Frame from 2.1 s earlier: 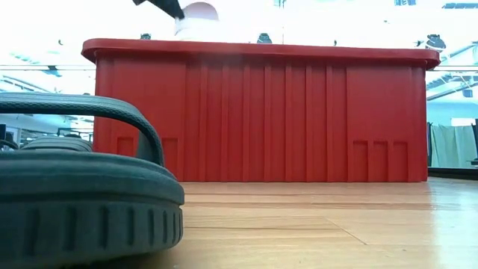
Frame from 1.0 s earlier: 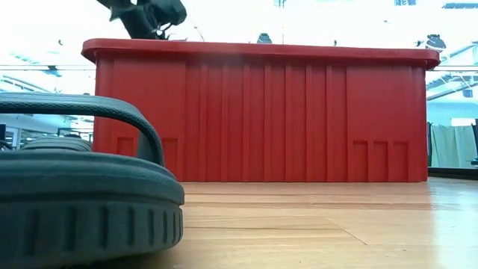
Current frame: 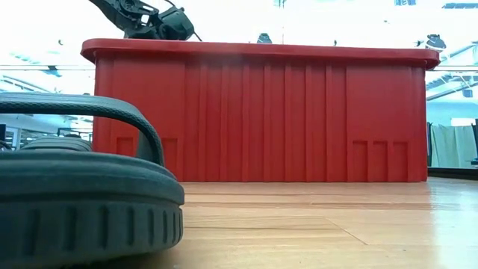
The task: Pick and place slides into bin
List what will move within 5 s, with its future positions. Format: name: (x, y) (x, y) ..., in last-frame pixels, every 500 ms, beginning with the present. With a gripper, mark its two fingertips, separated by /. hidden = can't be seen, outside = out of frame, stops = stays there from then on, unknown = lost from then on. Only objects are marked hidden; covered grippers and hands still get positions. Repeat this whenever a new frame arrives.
left gripper: (159, 103)/(196, 99) (176, 75)/(215, 73) (182, 19)/(227, 19) outside outside outside outside outside outside outside outside

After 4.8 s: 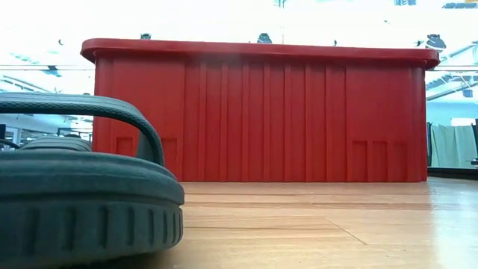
black slide: hidden hidden hidden (474, 142) (457, 36) (406, 2) hidden hidden hidden hidden hidden

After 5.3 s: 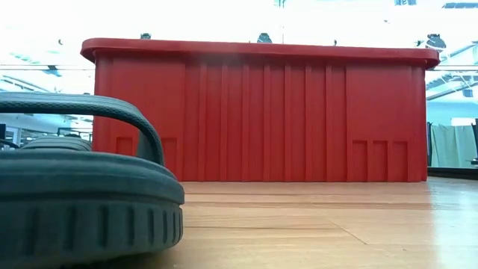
black slide: hidden hidden hidden hidden hidden (203, 22) (186, 46) hidden hidden hidden hidden
left gripper: outside outside outside outside outside outside (171, 33)/(178, 30) (176, 58)/(183, 56) (180, 84)/(188, 82) (186, 101)/(194, 99) (190, 104)/(198, 102)

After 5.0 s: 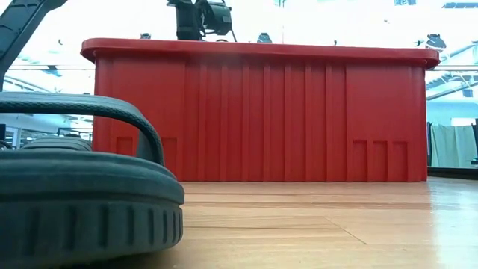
left gripper: (190, 104)/(199, 102) (194, 103)/(204, 102) (194, 105)/(204, 103) (192, 109)/(203, 108) (193, 119)/(205, 117) (195, 122)/(207, 121) (194, 121)/(206, 119) (192, 121)/(205, 119) (190, 121)/(203, 119) (191, 119)/(206, 118) (192, 117)/(209, 115)

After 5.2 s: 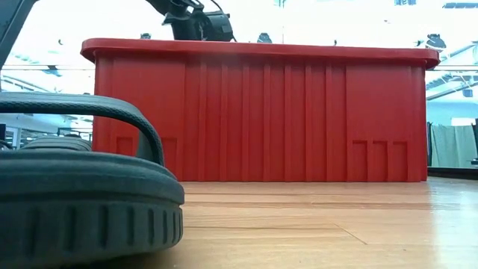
left gripper: (192, 116)/(211, 114) (189, 111)/(220, 108) (190, 111)/(223, 108) (190, 110)/(225, 107) (192, 108)/(226, 105) (192, 104)/(226, 101) (188, 88)/(219, 86) (184, 63)/(206, 61) (160, 29)/(164, 26) outside outside

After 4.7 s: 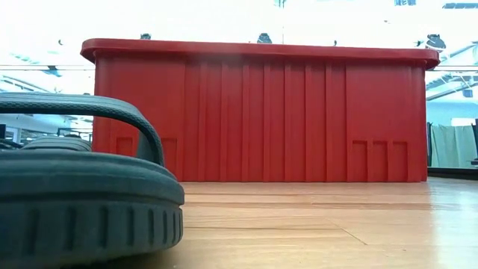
black sandal with thin straps: hidden hidden hidden hidden hidden hidden hidden hidden (137, 1) (94, 1) (182, 13)

